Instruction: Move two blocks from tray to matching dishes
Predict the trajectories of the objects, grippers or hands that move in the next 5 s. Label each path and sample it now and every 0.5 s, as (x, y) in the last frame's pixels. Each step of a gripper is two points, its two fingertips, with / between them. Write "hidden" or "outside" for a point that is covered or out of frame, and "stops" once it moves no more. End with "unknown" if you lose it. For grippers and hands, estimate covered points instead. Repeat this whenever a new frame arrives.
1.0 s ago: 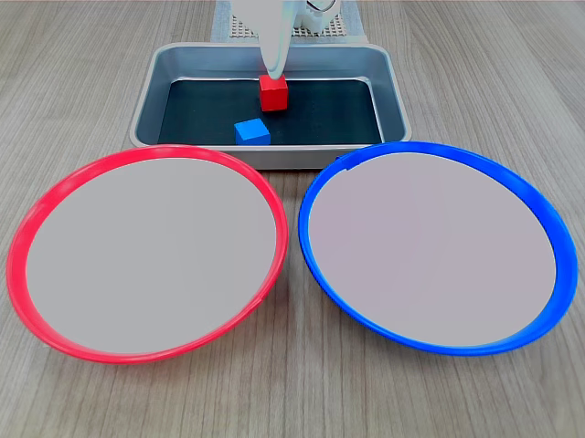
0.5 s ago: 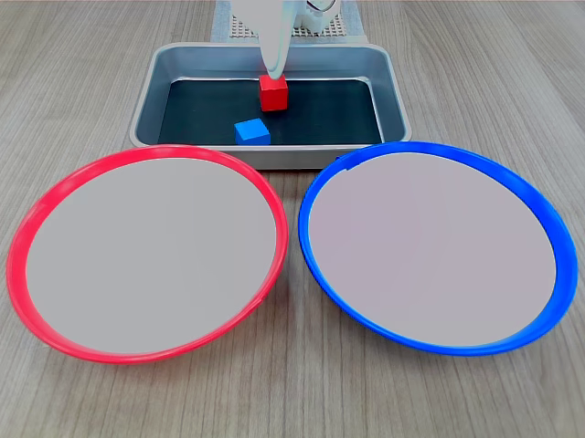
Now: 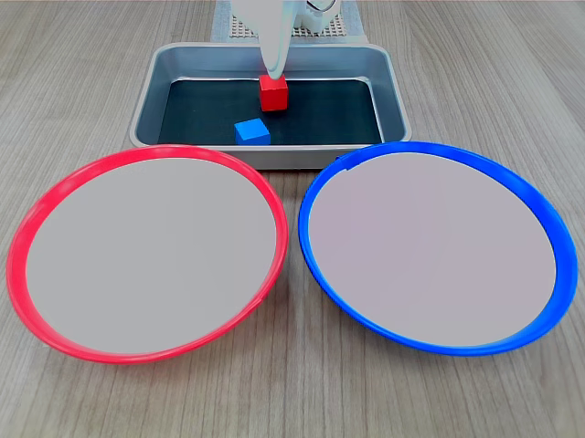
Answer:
blue cube: (252, 134) (252, 134) (252, 134) (252, 134) (266, 118) (352, 86) (423, 214) (416, 250) (412, 272) stops
red cube: (273, 92) (273, 92) (273, 92) (273, 92) (273, 92) (273, 92) (273, 92) (273, 92) (273, 92) (288, 74) (250, 104)
white robot gripper: (275, 78)/(272, 70) (285, 78)/(283, 70) (232, 66)/(235, 64) (242, 107)/(261, 131) (250, 112)/(269, 128) (333, 75)/(361, 95) (384, 175)/(420, 199) (292, 102)/(343, 116) (240, 71)/(297, 74) (264, 69)/(309, 71) (241, 91)/(257, 101)

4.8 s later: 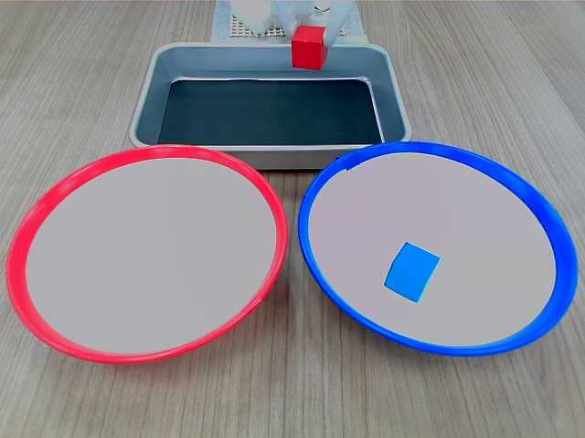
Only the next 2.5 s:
red cube: (309, 47) (162, 188) (166, 210) (170, 231) (172, 240) (172, 240)
white robot gripper: (293, 39)/(326, 47) (163, 170)/(154, 183) (220, 113)/(214, 118) (278, 56)/(275, 53) (294, 58)/(292, 49) (289, 77)/(288, 68)

